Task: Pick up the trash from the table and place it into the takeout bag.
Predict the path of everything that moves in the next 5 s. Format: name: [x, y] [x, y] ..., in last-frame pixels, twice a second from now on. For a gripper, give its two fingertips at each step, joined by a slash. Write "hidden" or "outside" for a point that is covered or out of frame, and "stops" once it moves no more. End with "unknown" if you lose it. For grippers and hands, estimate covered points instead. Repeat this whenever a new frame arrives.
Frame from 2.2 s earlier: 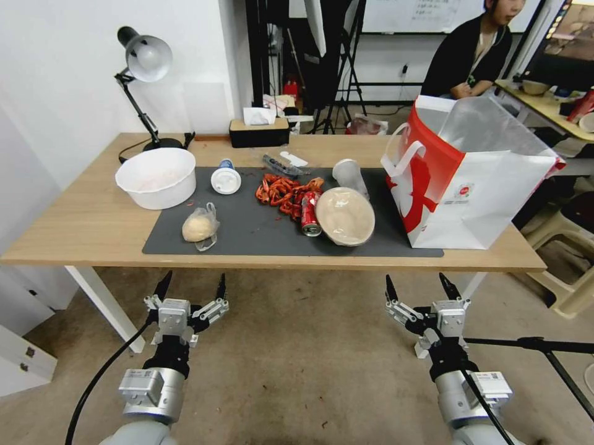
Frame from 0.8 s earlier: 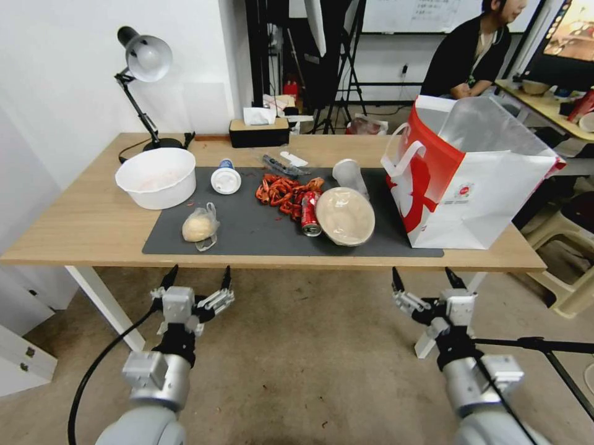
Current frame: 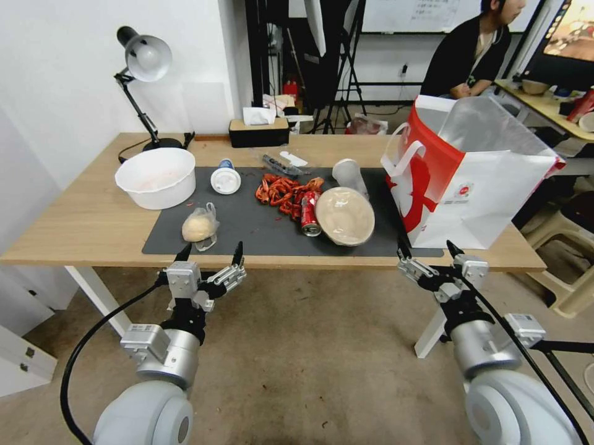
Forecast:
beige paper bowl: [345, 217] [345, 217] [345, 217] [346, 217] [373, 177] [417, 108] [496, 87] hidden hidden hidden hidden
robot's right gripper: [445, 240]/[399, 235] [400, 237]/[372, 222] [371, 238]/[351, 223] [369, 238]/[362, 232] [375, 229]/[375, 229] [454, 130]/[454, 130] [546, 98]/[545, 98] [549, 112]/[522, 112] [502, 133]/[461, 122] [470, 213]/[423, 208] [445, 262]/[402, 257]

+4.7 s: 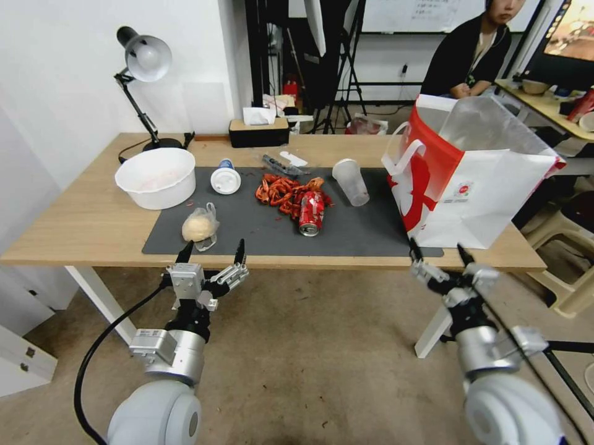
clear plastic cup: [351, 182] [351, 182] [351, 182] [351, 182] [351, 182] [353, 181] [353, 180] [349, 163] [385, 92] [466, 83] hidden
robot's left gripper: [194, 243]/[243, 242] [193, 243]/[241, 241] [193, 242]/[241, 241] [191, 241]/[240, 240] [184, 241]/[234, 239] [183, 240]/[232, 237] [181, 239]/[231, 237] [182, 239]/[232, 237] stops
robot's right gripper: [459, 243]/[414, 237] [439, 262]/[397, 257] [413, 235]/[374, 229] [387, 199]/[354, 190] [378, 191]/[347, 182] [372, 196]/[343, 188] [361, 197]/[344, 193] [359, 184]/[342, 180] [381, 119]/[361, 116] [498, 106]/[470, 101] [507, 113]/[458, 104]

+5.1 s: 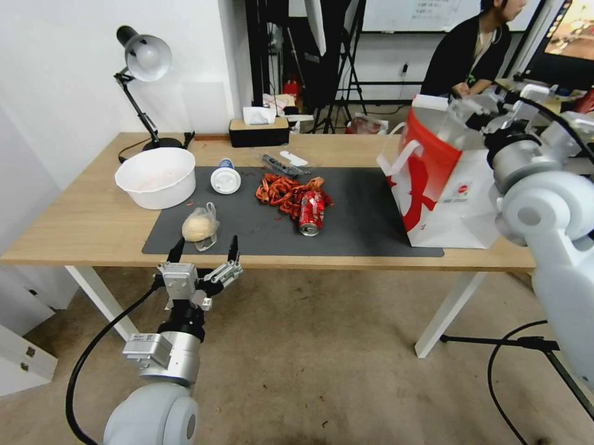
red soda can: [312, 213] [312, 213] [312, 213] [312, 213] [312, 213] [312, 213] [312, 213] [312, 207] [311, 195] [366, 175] [433, 156]
robot's right gripper: [504, 104]/[456, 93] [462, 129]/[410, 131] [441, 230]/[390, 233] [432, 258]/[385, 258] [411, 233]/[367, 231] [353, 210]/[315, 209] [336, 217]/[299, 217] [324, 222]/[297, 222] [323, 216]/[305, 215] [418, 114]/[393, 114] [503, 112]/[472, 110]

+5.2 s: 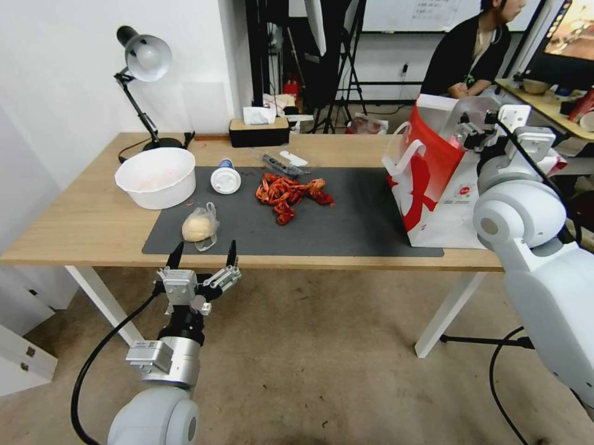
bun in plastic wrapper: [200, 227] [200, 227] [200, 227] [200, 227] [200, 227] [200, 227] [198, 227] [199, 225] [210, 211] [256, 182] [322, 149]
robot's left gripper: [184, 244]/[234, 243] [184, 245]/[234, 244] [184, 245]/[233, 244] [184, 245]/[232, 244] [185, 234]/[232, 235] [183, 220]/[221, 222] [175, 225]/[209, 227] [185, 225]/[208, 227] [198, 219]/[202, 219] [230, 183]/[231, 184] [292, 151]/[293, 152]
robot's right gripper: [510, 115]/[468, 112] [501, 92]/[449, 83] [446, 162]/[391, 168] [448, 240]/[397, 240] [444, 251]/[394, 251] [446, 250]/[395, 250] [447, 249]/[396, 249] [447, 249]/[396, 249] [446, 249]/[395, 249] [440, 249]/[390, 250] [441, 247]/[392, 248]

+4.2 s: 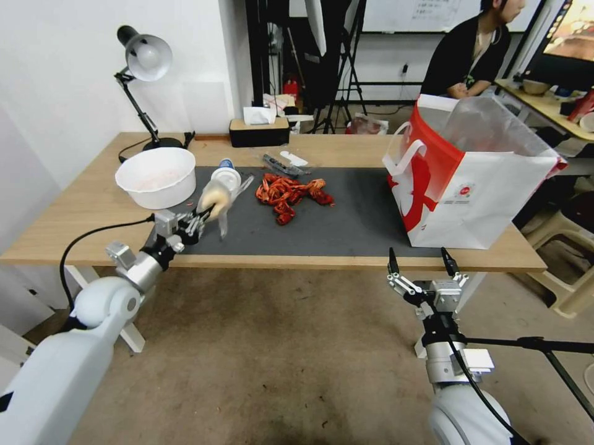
bun in plastic wrapper: [216, 202] [282, 169] [349, 135] [415, 102] [460, 115] [484, 127] hidden hidden hidden hidden hidden
robot's left gripper: [209, 207]/[211, 207] [248, 171]/[249, 172] [320, 130]/[321, 131] [414, 100]/[416, 101] [463, 88]/[465, 89] [479, 128]/[481, 131] [465, 113]/[483, 132] [408, 68]/[446, 84] [302, 88]/[335, 94] [224, 131]/[258, 132] [196, 176]/[236, 180]
robot's right gripper: [443, 249]/[393, 249] [440, 249]/[391, 250] [442, 247]/[393, 248] [445, 246]/[395, 246] [445, 246]/[396, 246] [447, 245]/[397, 244] [449, 244]/[399, 243] [455, 243]/[404, 242] [454, 243]/[403, 242] [448, 244]/[398, 243] [448, 245]/[398, 244]

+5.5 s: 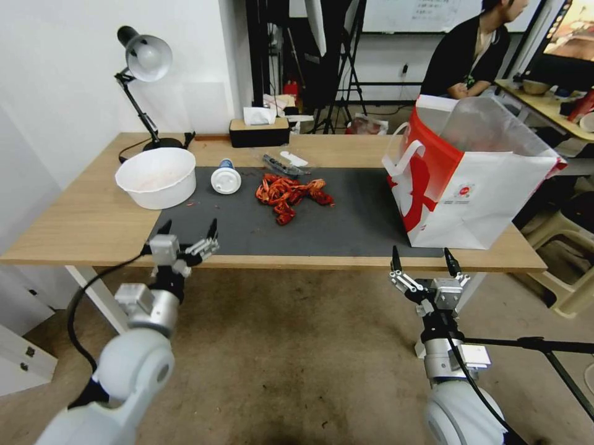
blue paper cup with white lid: [226, 177] [226, 177] [226, 177] [226, 177] [226, 177] [226, 177] [225, 176] [224, 175] [225, 170] [262, 135] [328, 108]
robot's left gripper: [172, 222]/[215, 221] [169, 241]/[212, 237] [179, 225]/[221, 224] [187, 200]/[224, 198] [204, 192]/[236, 187] [208, 181]/[240, 176] [212, 176]/[243, 170] [209, 178]/[239, 173] [214, 178]/[235, 174] [243, 136]/[263, 141] [335, 108]/[353, 123]

